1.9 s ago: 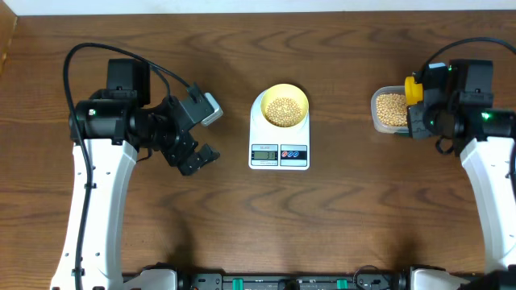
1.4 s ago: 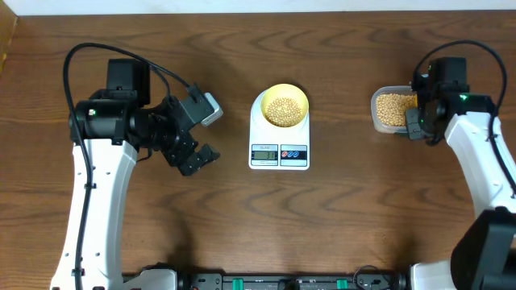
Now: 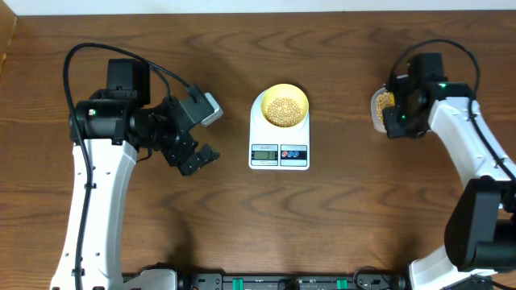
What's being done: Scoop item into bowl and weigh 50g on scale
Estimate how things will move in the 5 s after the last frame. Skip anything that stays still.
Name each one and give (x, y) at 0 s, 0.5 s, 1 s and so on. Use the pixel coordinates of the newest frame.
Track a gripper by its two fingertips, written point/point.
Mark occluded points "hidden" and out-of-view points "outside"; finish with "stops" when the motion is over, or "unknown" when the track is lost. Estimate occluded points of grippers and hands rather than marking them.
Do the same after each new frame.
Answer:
yellow measuring scoop: (396, 104) (405, 111) (413, 114) (423, 114) (431, 110) (418, 104) (368, 96) (330, 100) (312, 101) (309, 101) (305, 101)
robot's right gripper: (395, 127)/(395, 127) (399, 128)/(399, 128) (410, 126)/(410, 126) (421, 125)/(421, 125) (431, 120)/(431, 120) (416, 114)/(416, 114) (369, 109)/(369, 109) (331, 109)/(331, 109) (311, 121)/(311, 121) (315, 115)/(315, 115) (306, 120)/(306, 120)

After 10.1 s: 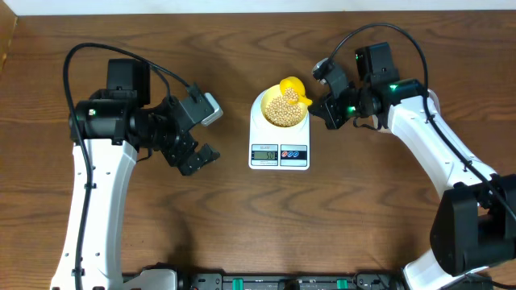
yellow measuring scoop: (304, 98) (313, 92) (346, 98) (386, 107) (407, 109) (414, 104) hidden hidden (370, 154) (354, 186) (352, 195)
robot's right gripper: (311, 108)/(311, 108) (318, 104)/(318, 104) (354, 98)/(354, 98) (393, 118)/(393, 118) (414, 130)/(414, 130) (426, 119)/(426, 119) (425, 116)/(425, 116) (412, 123)/(412, 123) (368, 174)/(368, 174) (351, 206)/(353, 206) (340, 201)/(368, 218)

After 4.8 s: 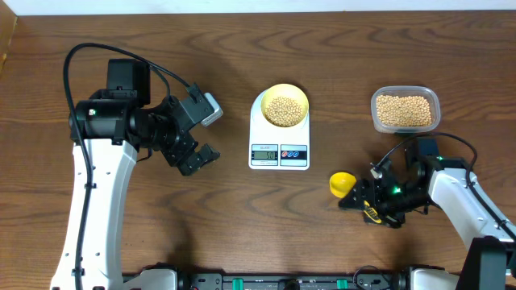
robot's right gripper: (341, 205)/(363, 217) (346, 203)/(376, 221) (357, 205)/(391, 220) (359, 202)/(393, 216) (361, 198)/(396, 212) (363, 197)/(399, 207) (364, 193)/(400, 200) (364, 171)/(399, 172) (364, 162)/(400, 159) (375, 157)/(416, 152) (384, 168)/(429, 161)

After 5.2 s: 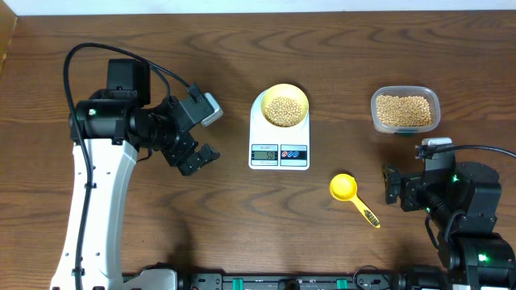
robot's right gripper: (384, 167)/(430, 161) (384, 158)/(429, 150) (385, 159)/(432, 150) (385, 196)/(433, 187) (385, 210)/(433, 200) (389, 208)/(441, 197) (392, 203)/(445, 191) (392, 188)/(446, 176) (390, 167)/(444, 156) (387, 161)/(439, 150) (383, 159)/(433, 149)

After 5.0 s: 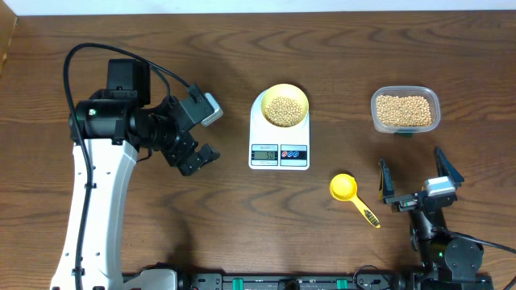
robot's right gripper: (383, 159)/(433, 149) (380, 161)/(428, 151) (375, 166)/(421, 156) stops

